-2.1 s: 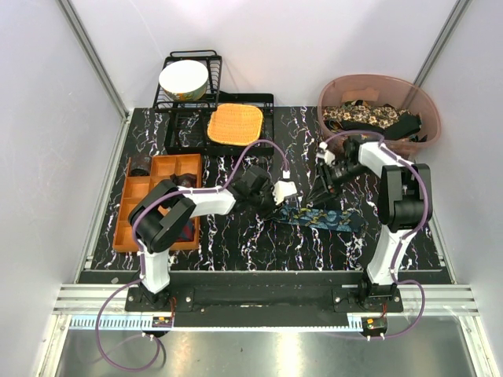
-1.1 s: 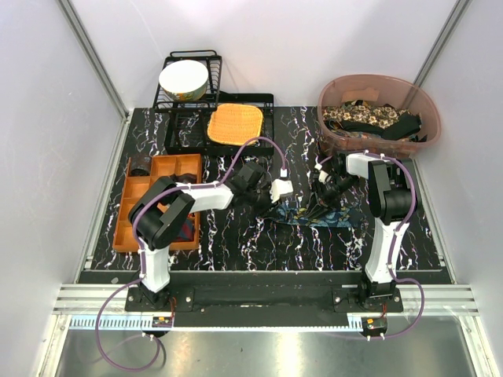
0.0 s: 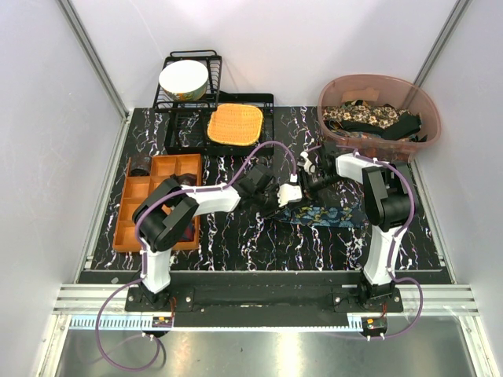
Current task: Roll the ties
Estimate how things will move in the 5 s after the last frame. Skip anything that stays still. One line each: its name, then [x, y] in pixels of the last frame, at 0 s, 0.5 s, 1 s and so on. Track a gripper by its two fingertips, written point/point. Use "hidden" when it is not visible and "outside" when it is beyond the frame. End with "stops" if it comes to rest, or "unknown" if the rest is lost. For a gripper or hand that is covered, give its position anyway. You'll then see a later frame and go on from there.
left gripper: [277, 218]/[286, 209] [277, 218]/[286, 209] [281, 219]/[288, 208] [286, 222]/[291, 208] [288, 224]/[294, 209] [288, 226]/[297, 213] [288, 225]/[295, 213] [283, 223]/[288, 211] stops
right gripper: [296, 200]/[301, 205] [295, 202]/[300, 206] [295, 207]/[299, 211] [295, 214]/[299, 218] [297, 217]/[301, 220] [299, 217]/[303, 220] [302, 217]/[306, 220] [302, 217]/[306, 220] [301, 214]/[305, 218] [297, 205]/[302, 209] [296, 203]/[301, 208]

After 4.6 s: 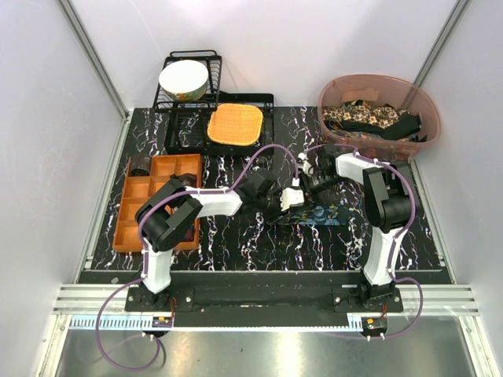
right gripper: [296, 203]/[301, 207] [296, 204]/[301, 208] [295, 207]/[300, 212] [295, 214]/[300, 218] [298, 213]/[304, 217] [302, 207]/[310, 211] [301, 207]/[307, 211] [299, 212]/[304, 216] [298, 217]/[302, 221] [302, 207]/[311, 211] [303, 202]/[310, 207]

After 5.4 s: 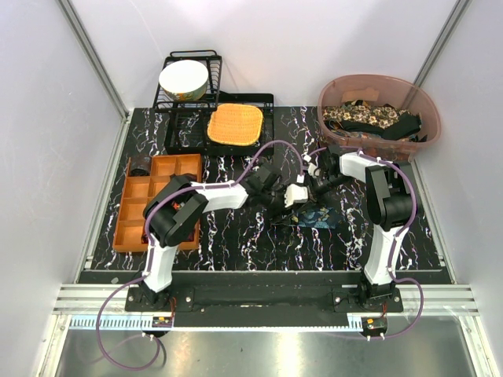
blue patterned tie: [311, 217] [312, 217] [310, 215] [308, 214] [308, 215] [309, 216] [308, 216] [305, 218] [304, 218] [304, 218] [299, 219]
left gripper: [285, 221]/[294, 209] [290, 223]/[295, 205] [287, 220]/[294, 206] [286, 219]/[295, 208] [287, 220]/[295, 207] [290, 220]/[295, 204] [288, 220]/[295, 205] [285, 220]/[294, 208] [284, 222]/[294, 209] [284, 226]/[294, 210] [276, 225]/[286, 207]
right gripper: [299, 204]/[306, 209] [299, 212]/[303, 215] [301, 201]/[310, 204] [298, 206]/[305, 210] [297, 211]/[303, 215] [298, 217]/[303, 221] [298, 219]/[303, 222] [297, 213]/[302, 217] [296, 213]/[301, 216] [296, 217]/[300, 220] [296, 220]/[299, 223]

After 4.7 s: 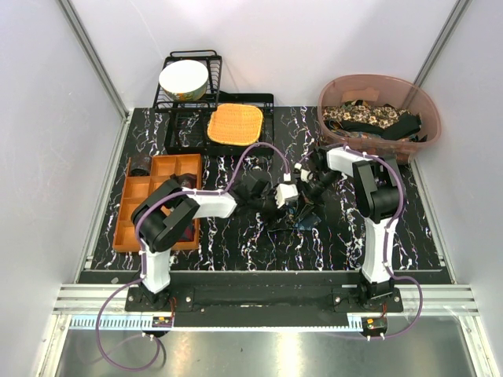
blue patterned tie: [302, 218] [297, 219] [296, 219] [296, 219] [297, 219] [297, 219] [297, 219] [296, 218] [292, 217] stops
left gripper: [282, 227]/[292, 209] [270, 224]/[280, 206] [272, 224]/[275, 206] [282, 230]/[285, 208] [284, 231]/[290, 209] [286, 232]/[294, 211] [286, 231]/[295, 210] [285, 229]/[295, 210] [284, 226]/[293, 210] [280, 223]/[288, 208] [280, 223]/[289, 208]

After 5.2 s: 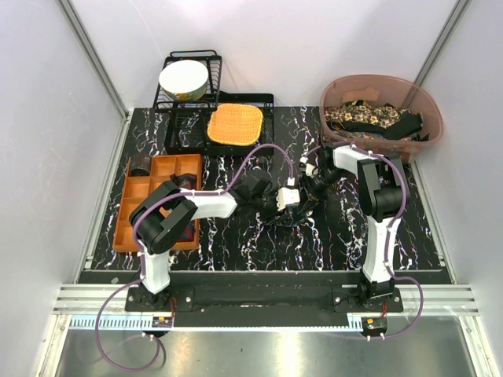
right gripper: [298, 212]/[302, 215] [296, 210]/[301, 214] [295, 210]/[299, 214] [294, 210]/[298, 214] [293, 210]/[297, 214] [294, 210]/[300, 214] [298, 207]/[310, 217] [299, 206]/[313, 217] [297, 205]/[309, 217] [296, 206]/[303, 215] [293, 208]/[298, 213]

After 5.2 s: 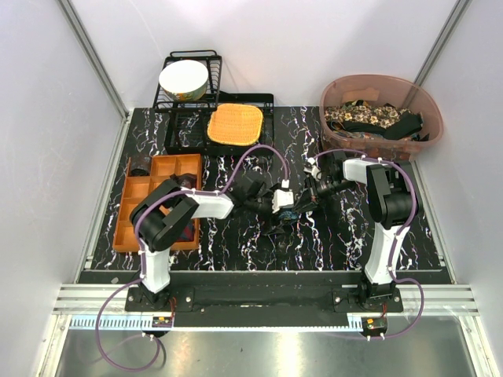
blue patterned tie: [288, 214] [288, 213] [288, 214] [286, 214] [284, 205] [279, 194] [272, 189] [270, 190] stops
left gripper: [283, 232]/[291, 206] [281, 229]/[289, 203] [284, 227]/[292, 207] [282, 233]/[291, 206] [255, 217]/[266, 199] [234, 198]/[241, 190] [252, 190]/[251, 185] [261, 189]/[261, 184] [265, 192]/[266, 186] [266, 194]/[269, 187] [267, 199]/[271, 189]
right gripper: [292, 209]/[296, 213] [292, 209]/[296, 212] [292, 209]/[296, 213] [291, 209]/[295, 213] [288, 203]/[292, 206] [286, 193]/[288, 196] [279, 188]/[282, 190] [276, 189]/[279, 191] stops

